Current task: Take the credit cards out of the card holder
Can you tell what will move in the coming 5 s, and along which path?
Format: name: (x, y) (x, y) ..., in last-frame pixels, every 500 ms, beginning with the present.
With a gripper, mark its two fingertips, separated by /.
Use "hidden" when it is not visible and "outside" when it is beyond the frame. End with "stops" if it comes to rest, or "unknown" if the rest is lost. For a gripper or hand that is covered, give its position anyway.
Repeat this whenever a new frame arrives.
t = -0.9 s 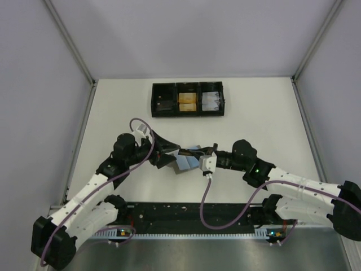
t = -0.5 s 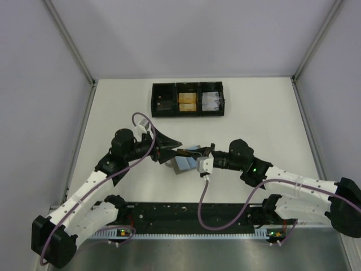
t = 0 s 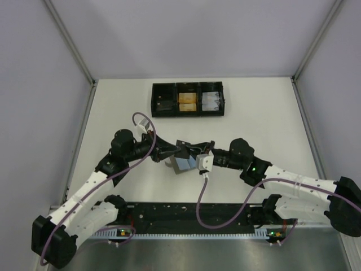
black credit card: (183, 149) (175, 143) (175, 139) (177, 138) (183, 148) (185, 155) (185, 156) (174, 136) (156, 115) (162, 99) (164, 104)
robot's left gripper: (180, 148)/(180, 148) (172, 143)/(172, 143) (173, 139)/(173, 139) (174, 137)/(174, 137) (170, 136)/(175, 142) (175, 148)/(177, 155) (180, 152)/(180, 152) (168, 135)/(168, 135) (153, 114)/(153, 114) (162, 92)/(162, 92) (165, 96)/(165, 95)
robot's right gripper: (186, 150)/(186, 147) (188, 147)/(196, 133) (181, 145)/(185, 141) (179, 144)/(179, 144) (189, 155)/(189, 155) (191, 161)/(191, 161) (191, 163)/(191, 163) (196, 150)/(205, 140) (212, 146)/(228, 142) (216, 142)/(233, 138) (216, 143)/(234, 139)

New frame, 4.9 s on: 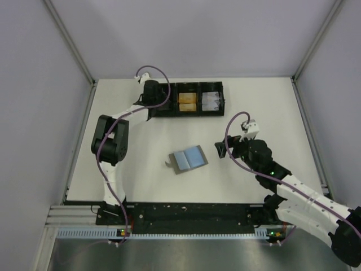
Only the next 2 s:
robot's left gripper: (165, 94)/(165, 94) (155, 99)/(163, 95) (129, 86)/(145, 78) (97, 119)/(117, 111) (87, 147)/(107, 139)
robot's right gripper: (216, 143)/(234, 139) (217, 143)/(234, 139) (224, 138)/(243, 138) (246, 129)/(267, 132) (278, 130)/(303, 135)

